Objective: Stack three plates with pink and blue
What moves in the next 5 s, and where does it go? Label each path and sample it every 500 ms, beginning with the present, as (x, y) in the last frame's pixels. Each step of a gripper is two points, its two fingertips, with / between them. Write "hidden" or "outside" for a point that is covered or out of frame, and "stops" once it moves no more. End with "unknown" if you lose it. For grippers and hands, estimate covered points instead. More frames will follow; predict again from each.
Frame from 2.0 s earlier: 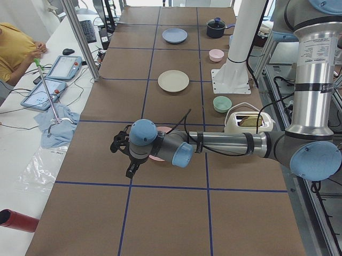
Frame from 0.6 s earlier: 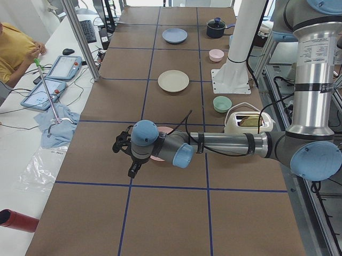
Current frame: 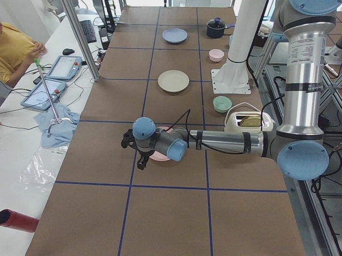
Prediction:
pink plate: (164, 143) (164, 143) (164, 143) (163, 135) (160, 116) (158, 98) (163, 91) (169, 85) (175, 79) stops
robot's left gripper: (144, 165)/(152, 150) (151, 166)/(157, 151) (153, 166)/(158, 152) (155, 164)/(158, 158) (157, 154)/(158, 153) (154, 118)/(154, 118) (165, 89)/(165, 88) (171, 84)/(171, 84) (176, 88)/(175, 85) (176, 91)/(176, 79) (172, 87)/(171, 74)
robot's right gripper: (165, 7)/(165, 3) (166, 7)/(166, 4) (166, 7)/(165, 3) (165, 7)/(165, 3) (165, 7)/(165, 3) (165, 6)/(164, 3) (165, 7)/(164, 4) (165, 9)/(164, 6) (165, 10)/(164, 7) (166, 15)/(165, 12) (170, 23)/(169, 19)

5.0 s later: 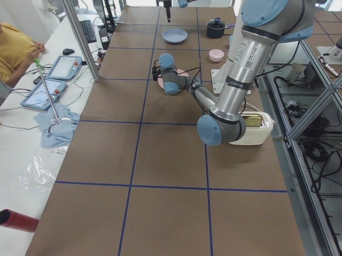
blue plate: (175, 36) (175, 36) (174, 36) (172, 35) (171, 41) (173, 59) (174, 71) (174, 72) (173, 76) (173, 79) (173, 79)
robot's left gripper: (172, 87)/(171, 75) (171, 86)/(171, 74) (171, 86)/(170, 74) (171, 85)/(170, 73) (169, 84)/(168, 71) (162, 80)/(161, 66) (158, 77)/(158, 63) (158, 77)/(158, 63) (158, 78)/(158, 64) (157, 85)/(158, 71) (149, 110)/(153, 96)
robot's right gripper: (170, 22)/(169, 19) (172, 29)/(170, 25) (172, 31)/(172, 29) (172, 30)/(172, 30) (171, 31)/(171, 31) (173, 54)/(173, 54) (177, 65)/(177, 65) (176, 65)/(177, 65) (177, 67)/(179, 66) (169, 56)/(172, 53) (161, 33)/(163, 30)

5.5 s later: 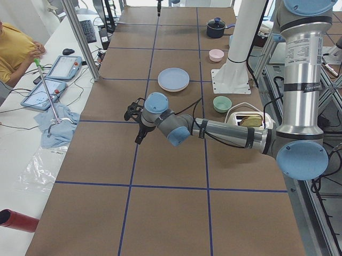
robot's left gripper: (139, 141)/(147, 127) (128, 158)/(139, 143) (125, 161)/(136, 145) (123, 159)/(133, 142) (127, 162)/(135, 145) (134, 173)/(140, 155) (133, 174)/(139, 155) (131, 170)/(136, 151) stops
robot's right gripper: (159, 15)/(160, 12) (157, 4)/(158, 1) outside outside outside outside stops

